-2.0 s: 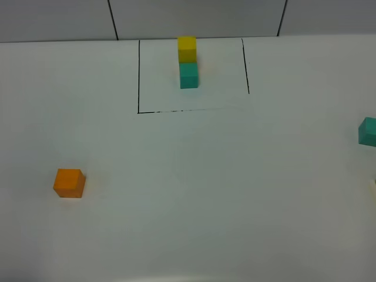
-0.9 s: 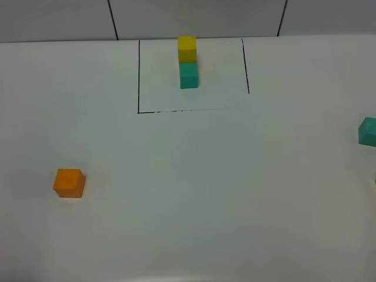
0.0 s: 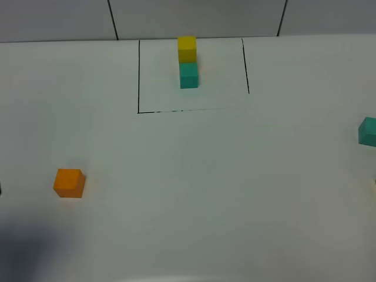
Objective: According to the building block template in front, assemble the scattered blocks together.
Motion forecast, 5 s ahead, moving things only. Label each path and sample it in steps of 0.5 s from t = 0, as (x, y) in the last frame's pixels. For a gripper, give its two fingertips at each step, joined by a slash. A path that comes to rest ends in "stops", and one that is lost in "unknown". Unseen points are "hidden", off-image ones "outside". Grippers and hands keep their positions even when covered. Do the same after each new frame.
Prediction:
orange cube: (69, 183) (69, 183) (69, 183) (69, 183) (69, 183) (67, 183) (66, 183) (67, 181) (75, 172) (91, 152) (113, 138)
left gripper: outside (46, 165)/(0, 166) (75, 190)/(21, 189) (83, 193)/(33, 192) (82, 194)/(43, 193) (77, 194)/(49, 191) (74, 194)/(48, 190) (75, 192)/(50, 187) (82, 183)/(58, 177) (96, 164)/(76, 154) (116, 150)/(99, 140)

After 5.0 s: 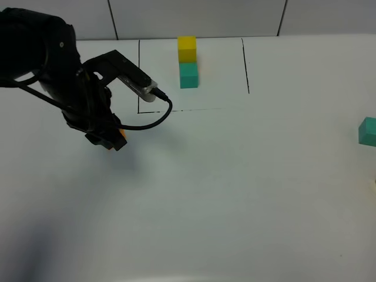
orange cube: (115, 137) (161, 129) (178, 134) (193, 139) stops
left gripper: (117, 149)/(101, 139) (156, 152)/(153, 129) (172, 156)/(172, 131) (187, 159)/(190, 133) (187, 159)/(191, 133) (187, 160)/(191, 132) (193, 151)/(193, 121) (171, 130)/(159, 102) (131, 103)/(101, 80) (99, 80)/(55, 62) outside

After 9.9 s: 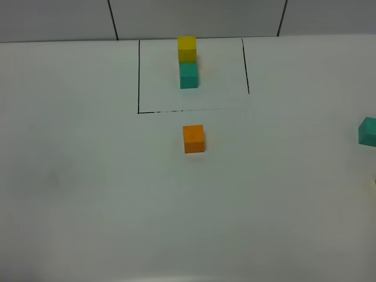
teal cube: (370, 132) (370, 132) (370, 132) (370, 132) (370, 132) (370, 132) (370, 132) (370, 132) (370, 132) (369, 131) (348, 125)
right gripper: outside outside outside outside outside outside outside (351, 128)/(375, 128) (354, 135)/(375, 134) (362, 134)/(375, 130) (339, 129)/(362, 124)

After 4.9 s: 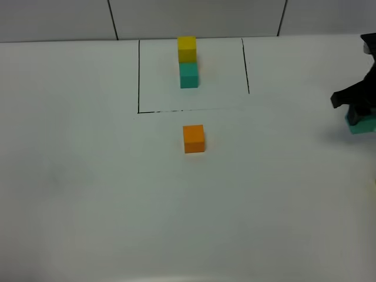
teal cube: (361, 120) (309, 141) (256, 163) (220, 170) (195, 168) (192, 166) (192, 165) (192, 164) (192, 161) (192, 159) (193, 157)
right gripper: (352, 124)/(375, 119) (298, 146)/(323, 142) (244, 167)/(271, 166) (207, 174)/(234, 173) (182, 171)/(209, 171) (179, 171)/(205, 170) (180, 170)/(205, 169) (179, 170)/(204, 169) (179, 167)/(204, 166) (180, 165)/(205, 164) (180, 163)/(206, 163)

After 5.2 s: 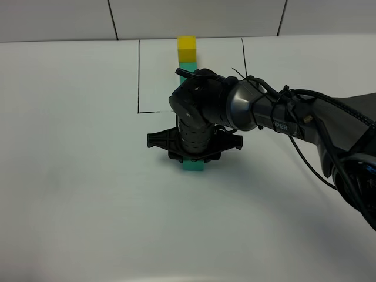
right gripper: (180, 162)/(206, 162) (218, 160)/(254, 160) (255, 159)/(302, 158) (293, 160)/(343, 159) (331, 171)/(359, 171) (370, 182)/(375, 184) (371, 185)/(375, 185) (370, 187)/(375, 187) (374, 187)/(375, 180) (356, 174)/(355, 158) (306, 162)/(303, 133)

